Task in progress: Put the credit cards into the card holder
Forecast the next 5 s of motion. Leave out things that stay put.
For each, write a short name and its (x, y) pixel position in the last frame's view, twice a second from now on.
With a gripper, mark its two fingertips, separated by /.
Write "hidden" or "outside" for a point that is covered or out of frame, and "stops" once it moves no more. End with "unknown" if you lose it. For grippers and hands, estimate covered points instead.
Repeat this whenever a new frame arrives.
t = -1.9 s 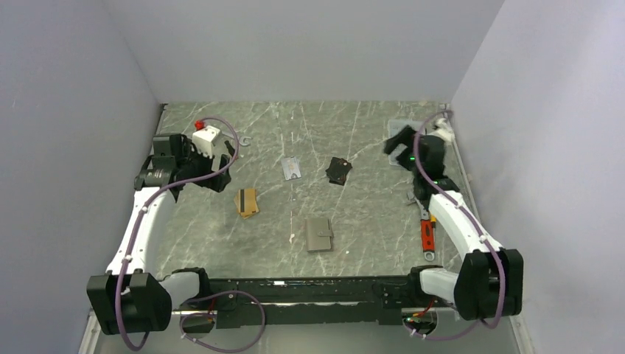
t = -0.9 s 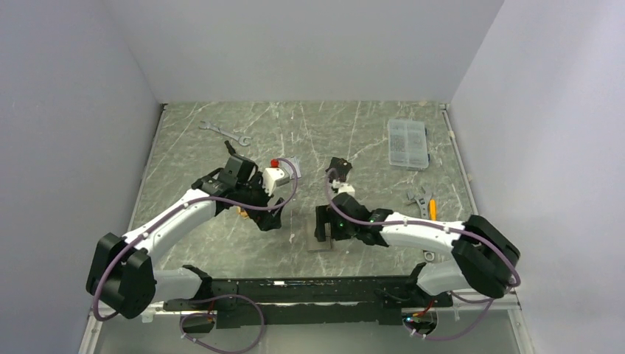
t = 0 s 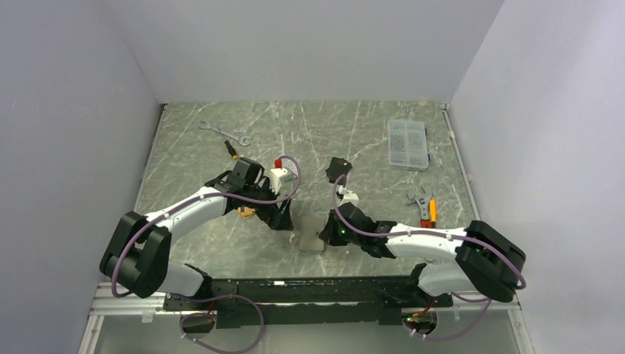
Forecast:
grey card holder: (312, 235) (307, 222) (298, 214) (295, 199) (291, 198) (290, 198) (289, 199) (288, 199) (294, 202) (299, 214) (296, 220)
robot's left gripper: (280, 214)/(293, 228) (287, 217)/(299, 227) (294, 214)/(296, 216) (293, 200)/(293, 200) (289, 198)/(289, 198) (287, 198)/(287, 198) (286, 199)/(286, 199) (285, 200)/(285, 200) (287, 199)/(287, 199) (293, 225)/(301, 229) (280, 221)/(292, 225)
robot's right gripper: (321, 234)/(322, 234) (316, 222)/(317, 222) (307, 215)/(308, 215) (304, 196)/(320, 195) (293, 192)/(306, 193) (289, 194)/(302, 195) (292, 195)/(293, 195) (295, 198)/(296, 198) (319, 206)/(320, 206) (343, 217)/(343, 217) (344, 215)/(345, 215)

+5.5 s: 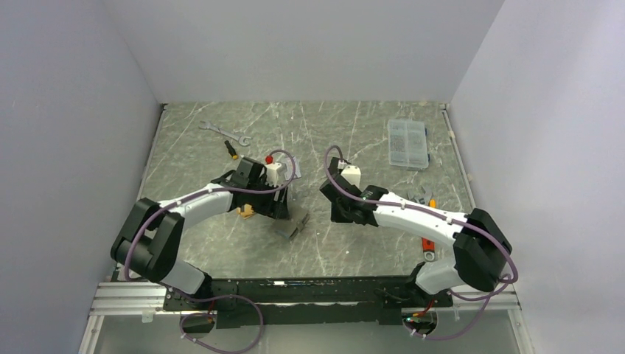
grey card holder: (292, 223) (297, 229) (302, 235) stops
robot's left gripper: (274, 212)/(289, 217) (289, 223)/(298, 228) (284, 214)/(297, 221) (235, 177)/(251, 187) (228, 183)/(240, 195) (230, 186)/(241, 200) (230, 183)/(240, 197) (235, 179)/(245, 196) (237, 178)/(246, 194) (239, 180)/(246, 196) (230, 176)/(240, 192)
robot's right gripper: (337, 214)/(338, 214) (342, 210)/(343, 210) (341, 202)/(347, 203) (285, 182)/(297, 182) (261, 191)/(272, 191) (257, 189)/(267, 191) (255, 187)/(263, 190) (254, 190)/(258, 192) (253, 191)/(257, 193) (253, 192)/(254, 192) (261, 196)/(262, 196)

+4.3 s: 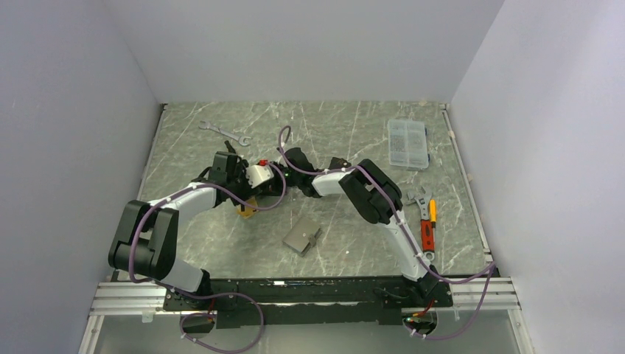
gold credit card: (247, 201) (249, 203) (252, 204) (251, 204) (251, 204) (252, 204) (255, 206) (259, 207) (259, 205) (254, 200) (251, 197)
robot's left gripper: (238, 179)/(246, 195) (232, 177)/(241, 193) (235, 181)/(244, 197) (240, 183)/(247, 198) (247, 183)/(252, 199) (251, 187)/(256, 203) (240, 177)/(247, 192) (244, 186)/(250, 200) (234, 178)/(242, 192) (237, 175)/(249, 191) (229, 177)/(241, 190)
robot's right gripper: (253, 192)/(255, 193) (260, 195)/(260, 195) (261, 194)/(264, 195) (259, 193)/(263, 195) (257, 193)/(261, 195) (257, 194)/(258, 194) (262, 198)/(263, 198) (263, 197)/(263, 197) (265, 191)/(266, 191) (257, 187)/(257, 187) (255, 187)/(255, 187)

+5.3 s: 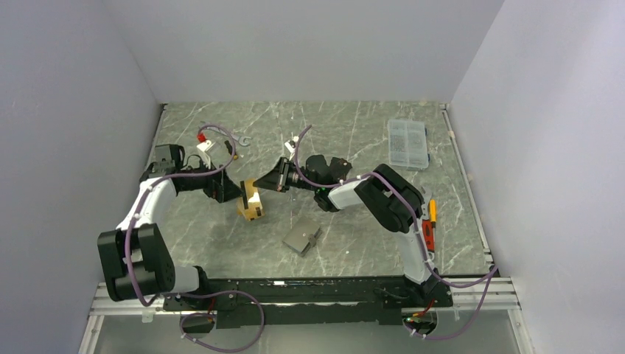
gold credit card: (250, 194) (247, 188) (245, 187) (268, 219) (275, 221) (276, 221) (276, 221) (276, 221) (279, 222) stops
gold credit card: (251, 206) (251, 206) (251, 206) (248, 210) (253, 228) stops
robot's left gripper: (233, 182)/(244, 192) (238, 187)/(247, 194) (244, 188)/(245, 190) (244, 187)/(244, 187) (242, 195)/(246, 200) (251, 215)/(252, 225) (243, 218)/(242, 225) (250, 223)/(247, 231) (255, 234)/(251, 240) stops
robot's right gripper: (254, 183)/(254, 183) (251, 175)/(251, 175) (248, 176)/(249, 176) (250, 180)/(252, 181) (266, 193)/(270, 194) (262, 212)/(267, 212) (254, 214)/(262, 213) (255, 215)/(262, 214) (255, 219)/(262, 217) stops

